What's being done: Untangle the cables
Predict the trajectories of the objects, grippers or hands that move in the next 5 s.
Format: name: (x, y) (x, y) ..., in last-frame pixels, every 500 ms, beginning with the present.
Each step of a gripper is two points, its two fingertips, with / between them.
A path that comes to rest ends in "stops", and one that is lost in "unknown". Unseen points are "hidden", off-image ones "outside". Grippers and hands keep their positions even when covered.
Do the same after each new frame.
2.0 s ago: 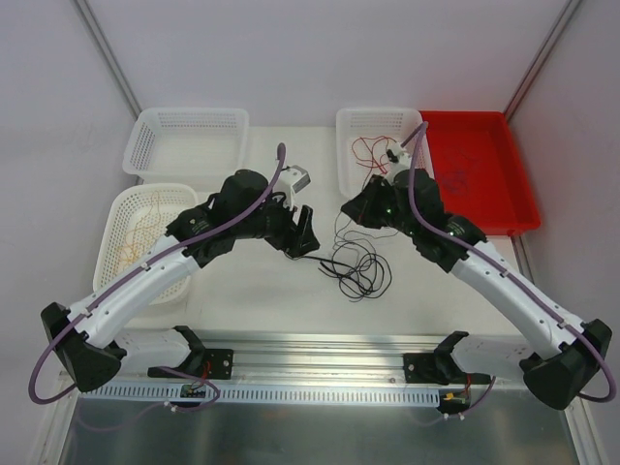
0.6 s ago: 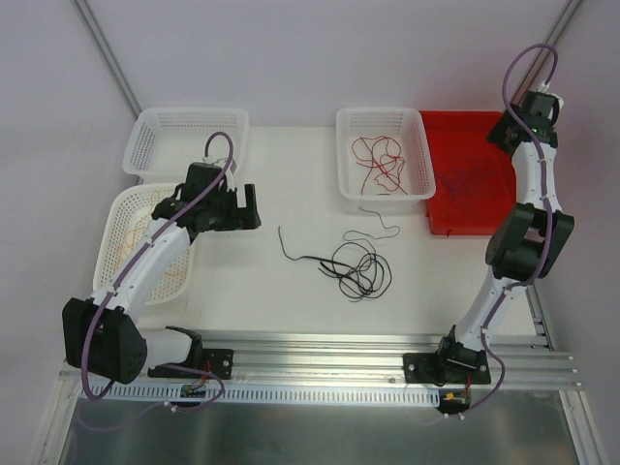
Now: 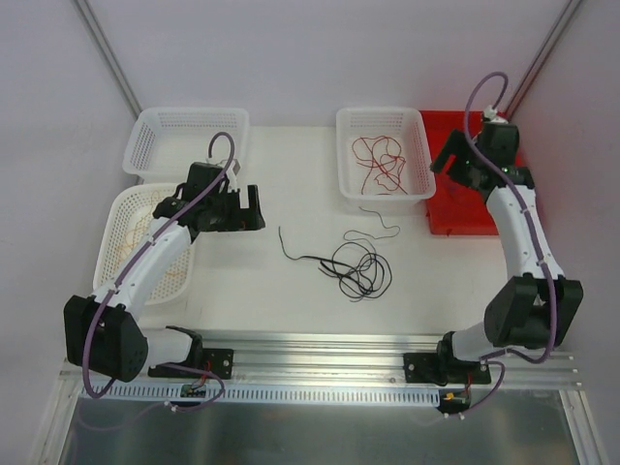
thin purple wire: (367, 248) (367, 248) (367, 248) (364, 248) (356, 216) (349, 180) (356, 196) (396, 189) (443, 184) (455, 203) (454, 164)
round black cable: (358, 269) (358, 269) (358, 269) (358, 269) (346, 270) (339, 270) (339, 270) (328, 272) (316, 273) stops
flat black cable: (343, 267) (343, 267) (343, 267) (343, 267) (330, 270) (322, 273) (326, 272) (320, 274) (312, 276) stops
robot's left gripper: (232, 225)/(264, 223) (232, 225)/(264, 224) (232, 225)/(264, 224) (234, 226)/(265, 224) (237, 227)/(268, 226) (276, 240)/(305, 245) (307, 260)/(329, 266) (306, 273)/(307, 273) (273, 281)/(274, 281) (248, 239)/(277, 236) (228, 218)/(261, 217)
robot's right gripper: (435, 166)/(462, 178) (390, 224)/(415, 237) (383, 227)/(399, 238) (377, 224)/(377, 224) (360, 134)/(360, 134) (369, 134)/(369, 134) (381, 155)/(381, 155) (416, 150)/(416, 150) (487, 124)/(487, 124) (498, 123)/(498, 123) (517, 75)/(517, 75)

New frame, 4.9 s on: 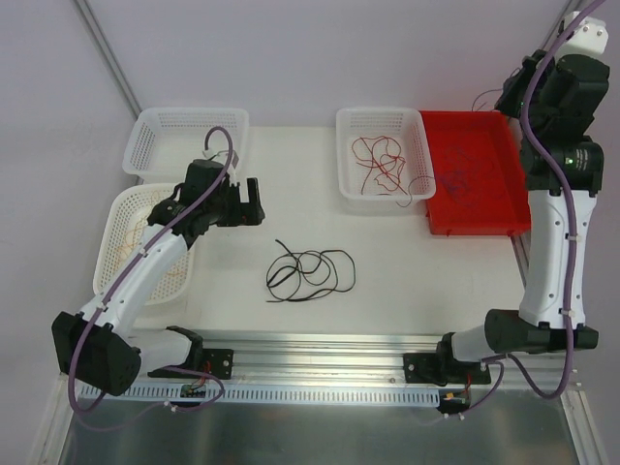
thin purple wire: (453, 161) (455, 183) (457, 189) (457, 189) (457, 189) (457, 189) (457, 189) (457, 189) (457, 189) (464, 186) (472, 182)
robot's left gripper: (230, 215)/(263, 214) (224, 222)/(257, 221) stops
robot's right gripper: (512, 81)/(512, 81) (536, 80)/(536, 80) (481, 161)/(498, 176) (439, 182)/(456, 196) (419, 208)/(427, 218) (412, 207)/(419, 217) (411, 207)/(416, 216) (407, 205)/(410, 212) (408, 212)/(408, 212) (419, 202)/(419, 202) (477, 189)/(477, 189)

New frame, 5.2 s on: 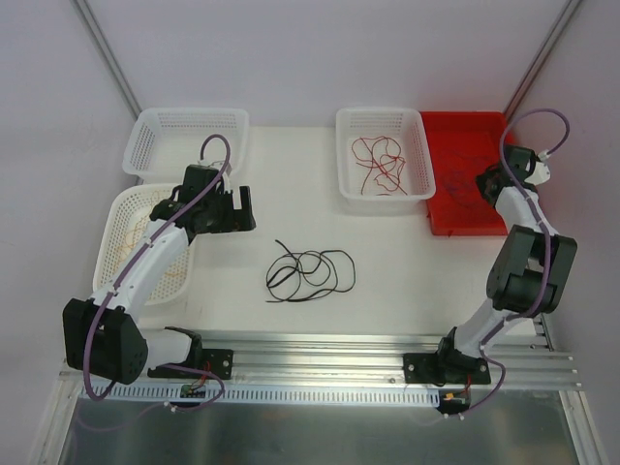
round black cable: (312, 273) (312, 273) (312, 273) (312, 273) (311, 273) (299, 253) (286, 229) (287, 222) stops
flat black cable: (308, 275) (308, 275) (308, 275) (308, 275) (308, 275) (302, 268) (295, 258) stops
robot's left gripper: (222, 226)/(254, 223) (225, 228)/(256, 226) (238, 232)/(267, 229) (266, 259)/(290, 263) (280, 269)/(281, 269) (278, 242)/(279, 242) (273, 202)/(274, 202) (279, 196)/(280, 196) (284, 199)/(285, 199) stops
robot's right gripper: (481, 184)/(481, 185) (463, 173)/(479, 198) (421, 170)/(448, 187) (351, 260)/(378, 262) (336, 283)/(363, 280) (331, 285)/(359, 283) (342, 274)/(367, 275) (349, 273)/(368, 272) (313, 262)/(330, 253) (301, 267)/(316, 256) (307, 283)/(320, 274)

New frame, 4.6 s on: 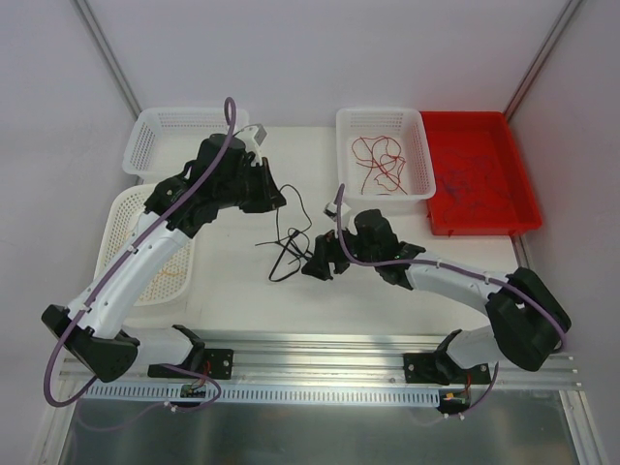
round black cable: (289, 223) (287, 223) (266, 208) (234, 193) (216, 177) (234, 148) (230, 111) (195, 117) (205, 140) (208, 145) (208, 147)
flat black cable: (294, 258) (293, 258) (301, 251) (330, 247) (364, 251) (356, 257) (356, 269) stops
robot's left gripper: (284, 201)/(286, 201) (283, 200)/(284, 200) (251, 181)/(253, 181) (207, 161)/(209, 161) (194, 155)/(196, 154) (212, 102)/(214, 101) (201, 67)/(203, 66) (172, 78)/(173, 78) (179, 134)/(190, 125) (164, 148)/(183, 132) (169, 167)/(188, 153)
robot's right gripper: (302, 269)/(316, 258) (307, 283)/(318, 275) (332, 276)/(332, 276) (397, 262)/(397, 262) (431, 254)/(431, 254) (389, 280)/(399, 280) (374, 280)/(399, 277) (373, 278)/(397, 274) (373, 278)/(398, 274) (380, 282)/(406, 277) (384, 286)/(410, 281)

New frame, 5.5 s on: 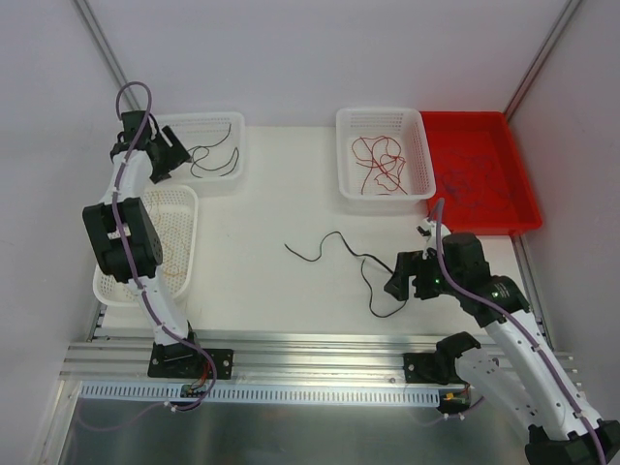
flat black cable: (356, 269) (356, 269) (356, 269) (356, 269) (355, 269) (350, 253) (348, 241) (346, 235) (346, 238) (333, 232) (287, 181)
robot's left gripper: (171, 174)/(190, 160) (209, 154)/(237, 144) (292, 216)/(322, 222) (280, 259)/(310, 265) (262, 266)/(293, 271) (253, 258)/(284, 266) (275, 216)/(305, 235) (311, 211)/(334, 236) (332, 225)/(337, 233) (325, 217)/(326, 218) (289, 141)/(290, 142)
robot's right gripper: (386, 287)/(412, 282) (386, 287)/(413, 282) (388, 284)/(418, 282) (382, 279)/(407, 278) (367, 260)/(381, 257) (362, 232)/(362, 232) (361, 196)/(361, 195) (351, 205)/(352, 205) (344, 204)/(344, 204) (338, 225)/(353, 211) (371, 252)/(398, 228)

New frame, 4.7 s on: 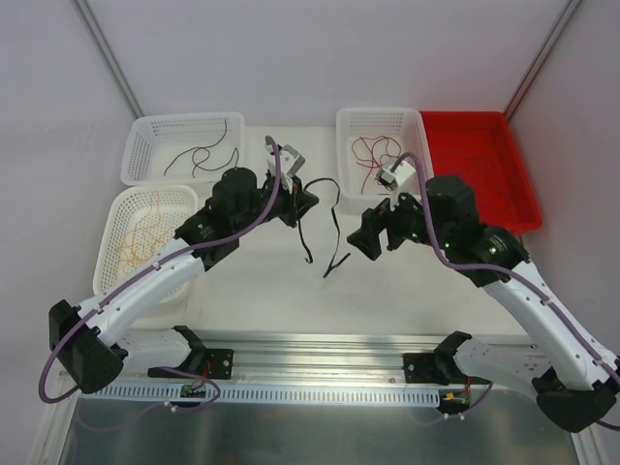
flat black cable: (324, 225) (256, 143) (199, 108) (185, 132) (184, 156) (180, 158) stops
robot's left gripper: (317, 197)/(318, 197) (261, 98)/(262, 99) (166, 28)/(167, 28) (175, 102)/(176, 102) (160, 146)/(166, 140) (156, 165)/(178, 143) (142, 162)/(168, 139) (120, 203)/(161, 188) (127, 290)/(168, 277) (115, 314)/(158, 300) (121, 314)/(163, 301)
robot's right gripper: (349, 237)/(372, 216) (374, 258)/(403, 236) (370, 265)/(398, 245) (362, 269)/(389, 251) (360, 270)/(387, 252) (365, 268)/(393, 251) (387, 261)/(421, 248) (434, 254)/(475, 250) (466, 275)/(506, 274) (487, 290)/(525, 290) (487, 294)/(526, 293)

